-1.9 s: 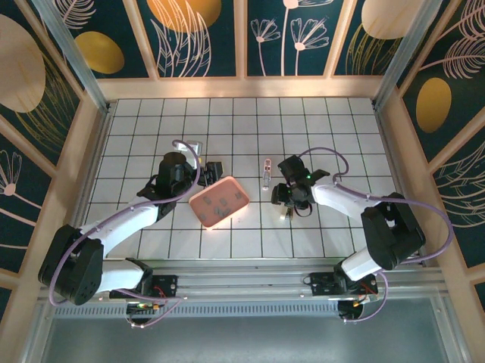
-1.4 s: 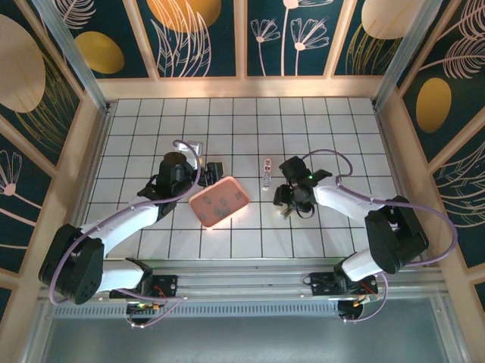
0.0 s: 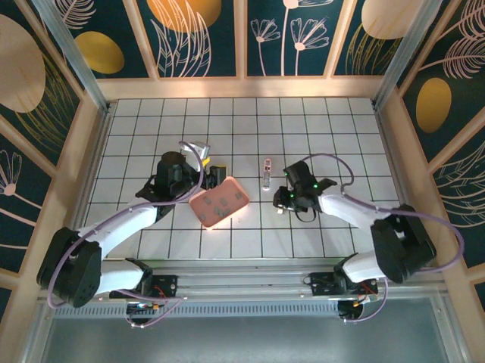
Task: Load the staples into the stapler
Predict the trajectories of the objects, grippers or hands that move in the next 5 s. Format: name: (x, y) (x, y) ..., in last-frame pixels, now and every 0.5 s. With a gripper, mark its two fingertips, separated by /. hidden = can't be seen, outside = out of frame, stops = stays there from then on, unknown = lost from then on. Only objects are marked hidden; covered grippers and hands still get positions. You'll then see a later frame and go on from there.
small cream stapler: (285, 206) (270, 200) (255, 193) (249, 191) (249, 191) (249, 192) (252, 191) (251, 191) (252, 188) (258, 183) (263, 177)
robot's left gripper: (209, 159)/(225, 167) (234, 161)/(237, 180) (241, 169)/(238, 188) (249, 182)/(242, 198) (249, 182)/(243, 197) (249, 185)/(246, 193) (251, 184)/(245, 199) (254, 184)/(248, 200) (251, 190)/(251, 192) (252, 193)/(252, 193) (252, 182)/(251, 199)
robot's right gripper: (277, 203)/(284, 204) (255, 190)/(259, 186) (248, 197)/(250, 193) (245, 195)/(246, 191) (243, 195)/(244, 192) (247, 195)/(247, 192) (252, 194)/(252, 191) (250, 194)/(250, 191) (250, 194)/(251, 192) (257, 186)/(258, 181) (260, 176)/(263, 173)

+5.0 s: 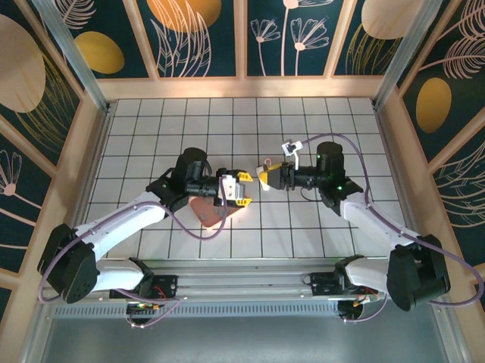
small cream stapler: (263, 177) (263, 170) (259, 164) (257, 165) (256, 172) (255, 180) (256, 186) (258, 187) (260, 184) stops
robot's left gripper: (252, 182)/(251, 199) (250, 161)/(258, 178) (251, 162)/(259, 174) (256, 163)/(261, 170) (255, 165)/(256, 166) (256, 173)/(257, 174) (257, 188)/(257, 190) (253, 190)/(253, 191) (253, 188)/(253, 190) (250, 180)/(251, 196) (252, 179)/(252, 194)
robot's right gripper: (260, 176)/(263, 173) (259, 169)/(262, 171) (259, 158)/(261, 161) (258, 157)/(259, 160) (258, 160)/(261, 163) (268, 159)/(277, 156) (262, 186)/(268, 166) (261, 192)/(262, 174) (261, 193)/(260, 181) (265, 187)/(265, 180) (263, 187)/(263, 180)

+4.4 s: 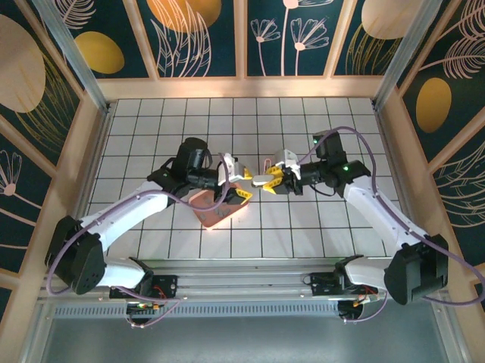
robot's left gripper: (251, 179)/(252, 195) (251, 179)/(252, 195) (254, 180)/(254, 194) (255, 182)/(255, 187) (254, 182)/(254, 183) (252, 183)/(252, 184) (252, 184)/(252, 185) (252, 183)/(252, 185) (252, 183)/(252, 185) (252, 184)/(252, 186) (255, 187)/(255, 189)
robot's right gripper: (265, 186)/(265, 180) (263, 188)/(263, 181) (262, 187)/(262, 180) (261, 187)/(261, 180) (258, 190)/(258, 176) (253, 186)/(255, 172) (252, 188)/(252, 174) (256, 187)/(255, 175) (256, 187)/(255, 177) (256, 184)/(256, 179) (263, 183)/(262, 178)

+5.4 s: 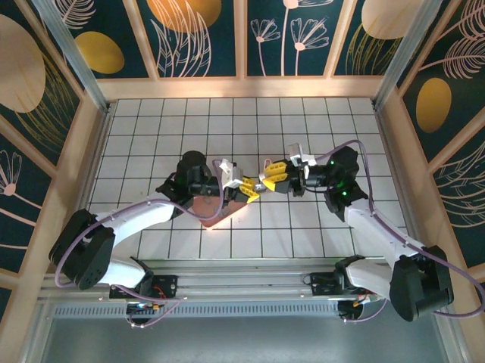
small cream stapler: (265, 181) (267, 180) (268, 180) (268, 180) (268, 180) (268, 179) (268, 177) (271, 167) (279, 165) (289, 171) (287, 172)
robot's left gripper: (257, 189)/(257, 192) (256, 181)/(258, 199) (260, 169)/(261, 189) (263, 180)/(263, 195) (264, 179)/(264, 195) (270, 178)/(270, 195) (275, 174)/(274, 187) (277, 173)/(277, 179) (282, 150)/(286, 152) (287, 166)/(292, 166) (282, 171)/(287, 171)
robot's right gripper: (264, 180)/(264, 174) (266, 177)/(266, 172) (267, 178)/(266, 173) (267, 178)/(267, 172) (267, 178)/(266, 172) (266, 177)/(266, 171) (266, 176)/(266, 170) (270, 171)/(270, 163) (302, 147)/(311, 145) (321, 167)/(329, 173) (320, 172)/(328, 178)

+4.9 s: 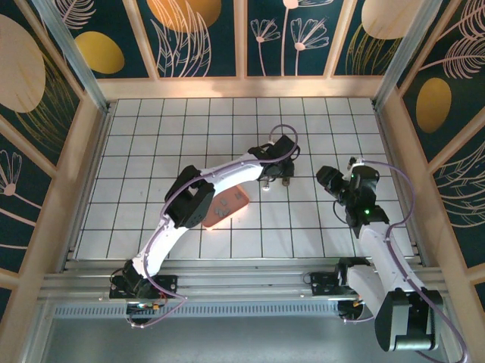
robot's left gripper: (283, 170)/(287, 170) (281, 171)/(289, 171) (275, 165)/(291, 164) (237, 165)/(257, 162) (186, 175)/(207, 171) (179, 186)/(195, 179) (182, 189)/(197, 182) (181, 189)/(196, 182) (180, 189)/(196, 182) (179, 177)/(196, 175) (180, 177)/(197, 176)
robot's right gripper: (321, 171)/(328, 177) (318, 174)/(326, 180) (314, 172)/(321, 177) (263, 179)/(272, 179) (227, 191)/(236, 188) (216, 199)/(224, 196) (218, 201)/(225, 198) (220, 201)/(226, 199) (223, 198)/(226, 197) (247, 175)/(251, 175) (265, 176)/(268, 177)

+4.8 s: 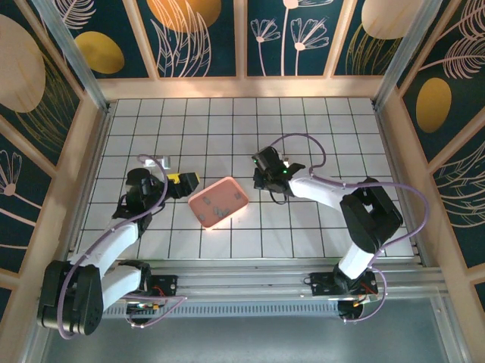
robot's right gripper: (261, 179)/(264, 180) (268, 174)/(271, 175) (267, 176)/(270, 177) (267, 177)/(270, 177) (267, 177)/(270, 177) (267, 176)/(270, 177) (266, 178)/(269, 178) (266, 178)/(269, 178) (265, 179)/(270, 179) (262, 177)/(269, 177) (229, 178)/(236, 177)

